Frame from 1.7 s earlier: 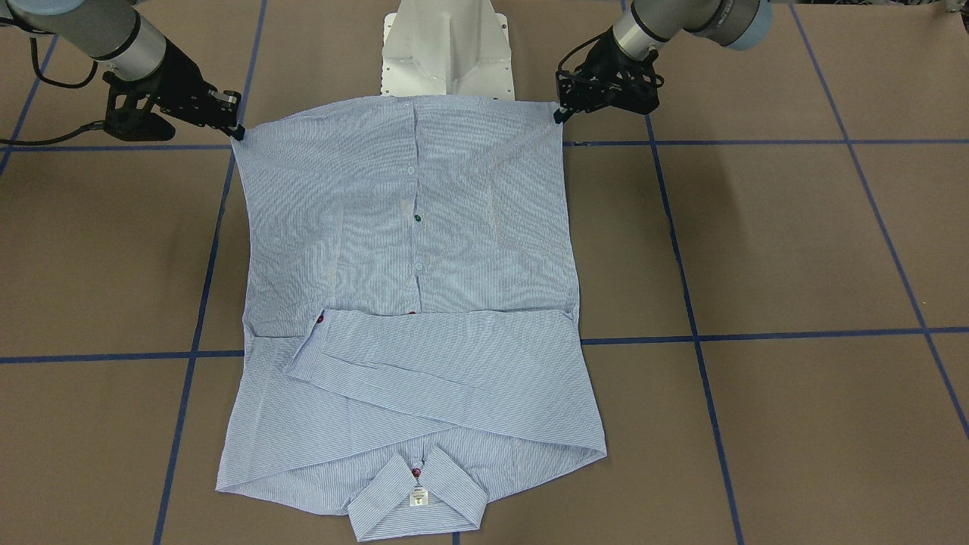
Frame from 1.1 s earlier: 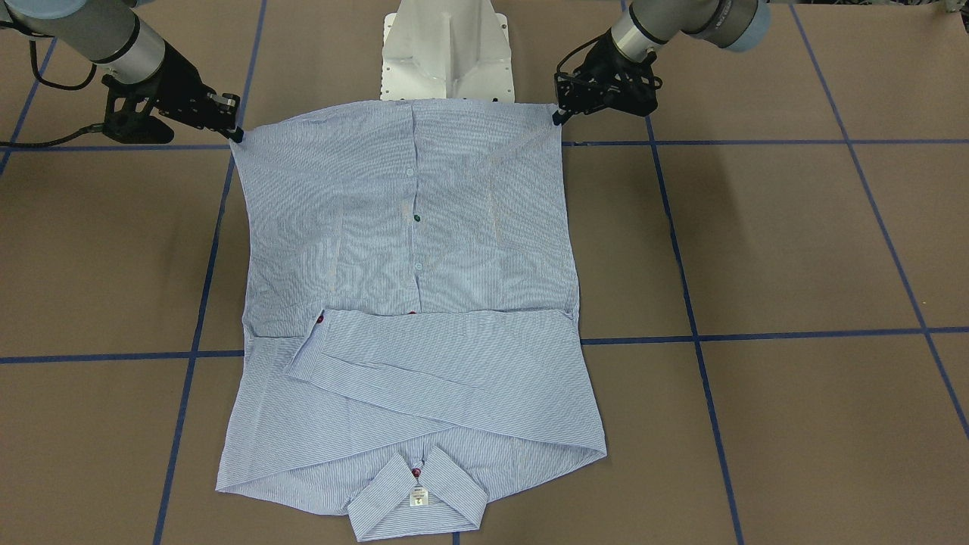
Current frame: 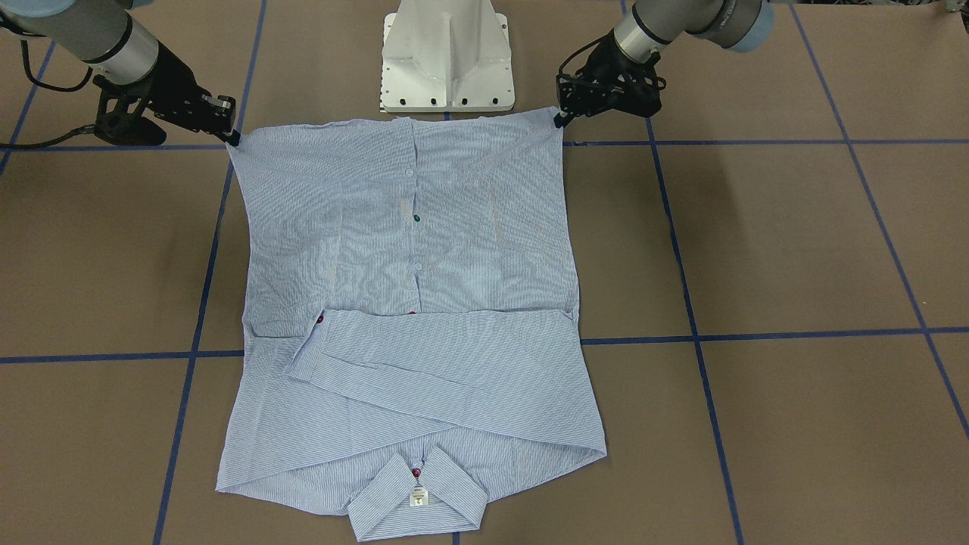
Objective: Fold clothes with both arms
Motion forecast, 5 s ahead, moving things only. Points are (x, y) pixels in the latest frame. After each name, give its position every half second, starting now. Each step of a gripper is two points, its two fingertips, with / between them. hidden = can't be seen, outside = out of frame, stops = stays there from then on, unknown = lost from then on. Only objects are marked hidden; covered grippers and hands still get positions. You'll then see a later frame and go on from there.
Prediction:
light blue striped shirt: (410, 312) (412, 297) (414, 282) (416, 262) (417, 237) (419, 212) (422, 229) (426, 271) (427, 290) (427, 296) (428, 297)
robot's left gripper: (557, 127)/(556, 127) (550, 108)/(550, 108) (547, 83)/(546, 83) (547, 42)/(547, 42) (545, 7)/(545, 7) (548, 3)/(548, 3) (558, 57)/(558, 57) (559, 131)/(559, 131) (581, 195)/(581, 195) (588, 239)/(587, 239) (609, 278)/(609, 278)
robot's right gripper: (237, 142)/(236, 142) (235, 131)/(234, 131) (231, 96)/(230, 97) (222, 63)/(221, 63) (216, 31)/(215, 31) (216, 41)/(215, 42) (217, 101)/(216, 102) (224, 190)/(223, 191) (230, 272)/(229, 273) (230, 316)/(229, 316) (240, 336)/(239, 336)

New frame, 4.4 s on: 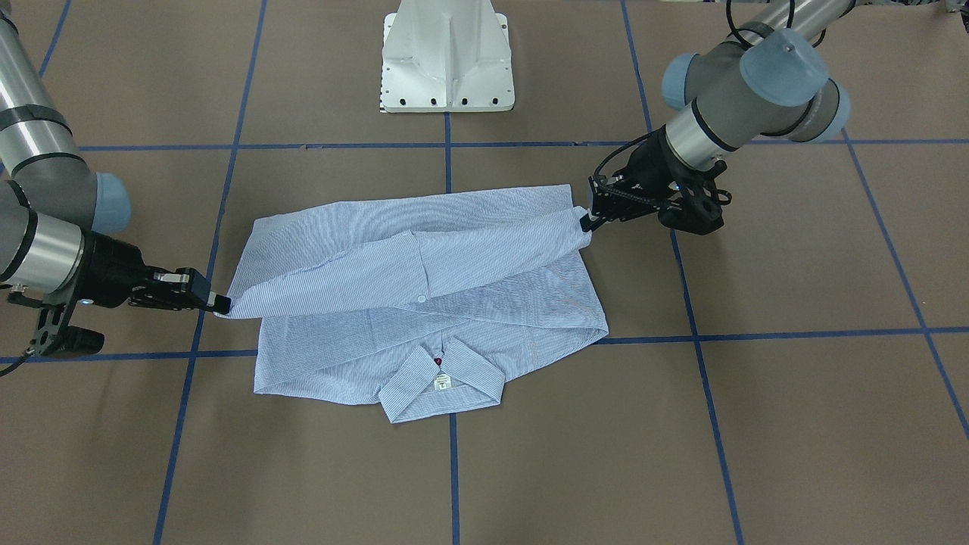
light blue striped shirt: (427, 295) (428, 297) (428, 299) (428, 300) (428, 300) (428, 300) (428, 300) (428, 300) (428, 300) (428, 300) (404, 263)
robot's left gripper: (584, 229)/(584, 229) (607, 268)/(607, 268) (605, 297)/(604, 297) (607, 308)/(606, 308) (643, 317)/(602, 317) (657, 319)/(612, 320) stops
robot's right gripper: (228, 306)/(226, 307) (238, 333)/(237, 333) (250, 342)/(249, 342) (255, 353)/(248, 352) (271, 364)/(229, 360) (273, 312)/(229, 312) (277, 245)/(235, 248) (284, 235)/(243, 238) (286, 237)/(263, 238) (274, 233)/(273, 233) (266, 177)/(266, 177)

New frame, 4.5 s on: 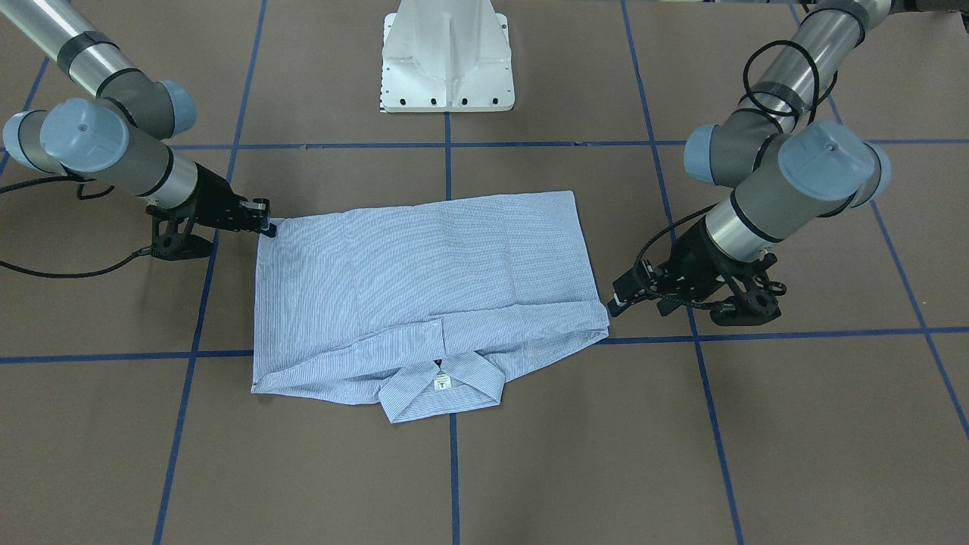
light blue striped shirt: (428, 300) (403, 262) (378, 225) (352, 187) stops
robot's left gripper: (658, 313)/(612, 313) (658, 314)/(613, 313) (658, 314)/(612, 312) (657, 313)/(610, 311) (636, 276)/(590, 268) (575, 206)/(535, 204) (532, 175)/(497, 183) (530, 169)/(497, 179) (529, 167)/(498, 178) (520, 170)/(502, 176) (509, 170)/(509, 170)
robot's right gripper: (274, 233)/(273, 233) (267, 175)/(266, 175) (281, 97)/(280, 97) (273, 50)/(273, 50) (278, 68)/(253, 68) (264, 98)/(225, 106) (247, 114)/(208, 125) (251, 115)/(212, 127) (249, 116)/(211, 128) stops

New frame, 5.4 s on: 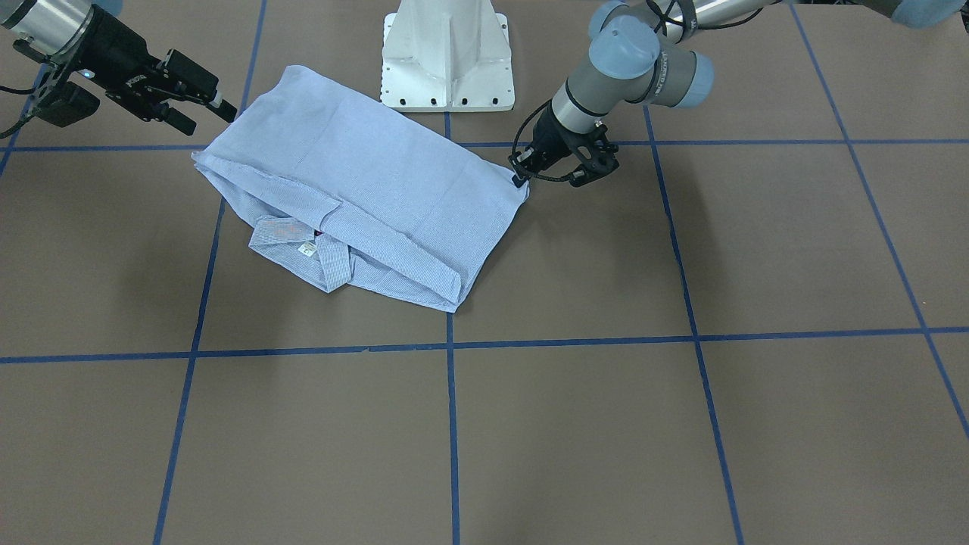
light blue striped shirt: (356, 191) (390, 232) (424, 274) (436, 290) (439, 298) stops
robot's left gripper: (518, 187)/(517, 187) (553, 268)/(553, 268) (556, 361)/(555, 361) (523, 417)/(523, 417) (527, 421)/(518, 423) (571, 385)/(524, 393) (619, 309)/(572, 305) (637, 254)/(591, 245) (639, 246)/(594, 236) stops
robot's right gripper: (234, 120)/(196, 131) (221, 125)/(184, 136) (210, 129)/(173, 141) (201, 131)/(164, 144) (202, 140)/(164, 151) (222, 181)/(175, 190) (332, 235)/(272, 236) (390, 277)/(331, 278) (418, 294)/(363, 296) (413, 292)/(360, 295) (397, 286)/(344, 287)

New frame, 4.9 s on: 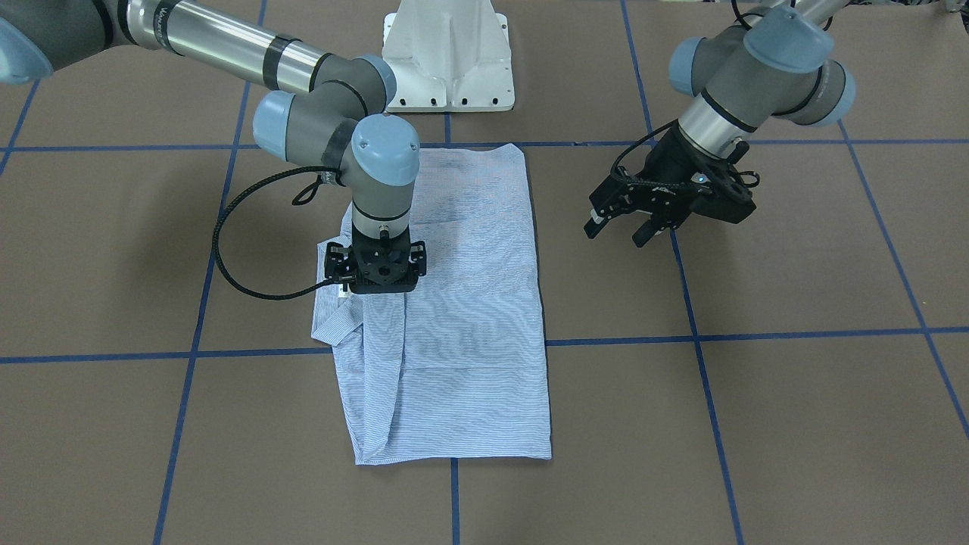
robot's left gripper: (634, 245)/(589, 236) (628, 243)/(583, 234) (604, 234)/(560, 225) (597, 230)/(553, 221) (575, 213)/(533, 206) (537, 180)/(495, 178) (533, 164)/(493, 167) (529, 165)/(498, 168) (527, 165)/(501, 167) (519, 164)/(503, 166) (512, 164)/(506, 164)
robot's right gripper: (400, 287)/(347, 288) (384, 286)/(330, 288) (336, 290)/(279, 293) (311, 278)/(252, 283) (316, 238)/(257, 244) (330, 187)/(272, 192) (351, 163)/(296, 168) stops

